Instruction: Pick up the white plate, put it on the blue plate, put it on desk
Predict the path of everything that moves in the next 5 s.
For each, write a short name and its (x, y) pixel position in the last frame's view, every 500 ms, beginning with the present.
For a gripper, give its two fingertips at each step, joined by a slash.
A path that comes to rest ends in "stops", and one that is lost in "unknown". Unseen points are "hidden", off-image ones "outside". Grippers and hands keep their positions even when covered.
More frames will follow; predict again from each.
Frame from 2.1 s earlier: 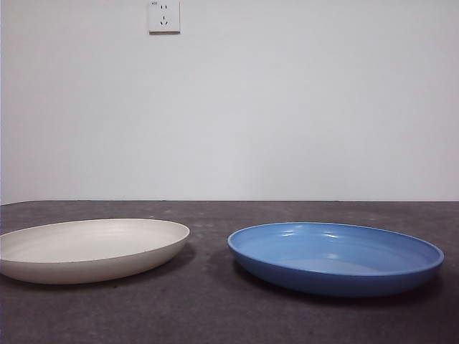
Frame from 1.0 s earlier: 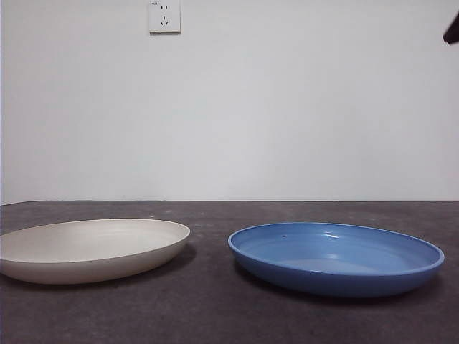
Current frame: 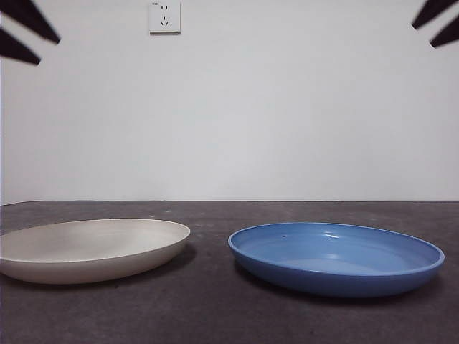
white plate: (92, 250) (92, 250) (92, 250) (92, 250) (92, 250) (92, 250) (92, 250) (93, 247) (95, 241) (128, 162) (221, 137)
left gripper: (59, 42)/(39, 62) (75, 28)/(19, 85) (60, 82)/(0, 132) (62, 161)/(0, 207) (62, 198)/(0, 241) (54, 209)/(0, 245) (41, 225)/(0, 248) (29, 234)/(1, 244) (24, 239)/(4, 236) (60, 152)/(42, 155) (147, 129)/(132, 136)
right gripper: (414, 27)/(432, 45) (393, 6)/(451, 64) (393, 7)/(451, 66) (389, 6)/(446, 66) (388, 5)/(445, 66) (388, 5)/(445, 66) (388, 5)/(445, 66) (389, 4)/(446, 65) (391, 2)/(448, 62) outside outside

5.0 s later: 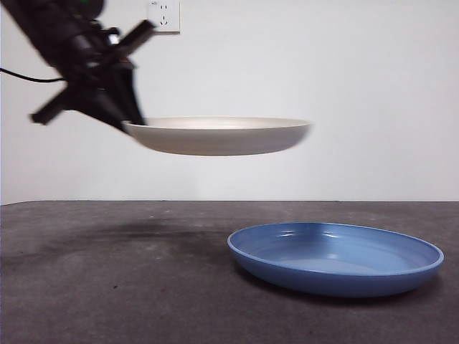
white plate: (217, 135) (311, 179) (333, 213) (334, 226) (336, 237) (334, 244) stops
left gripper: (143, 128)/(129, 134) (221, 171)/(209, 179) (240, 202)/(228, 210) (242, 214)/(229, 222) (250, 220)/(233, 222) (291, 178)/(227, 226) (262, 149)/(192, 198) (207, 21)/(145, 88) outside outside outside
right gripper: outside outside outside outside outside outside outside outside (443, 53)/(458, 92) (397, 122)/(451, 163) (362, 188)/(433, 229)

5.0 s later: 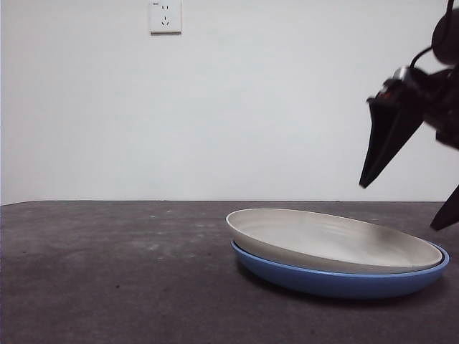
white plate: (334, 244) (334, 244) (333, 244) (322, 231) (296, 192) (235, 194) (210, 240) (212, 243) stops
blue plate: (340, 261) (340, 261) (339, 261) (328, 246) (301, 204) (239, 207) (214, 255) stops
right gripper: (362, 186)/(433, 228) (362, 219)/(423, 244) (386, 240)/(420, 245) (399, 235)/(415, 232) (372, 190)/(389, 188) (316, 194)/(332, 191) (294, 240)/(310, 236) (289, 234)/(316, 236) (291, 166)/(360, 190) outside outside

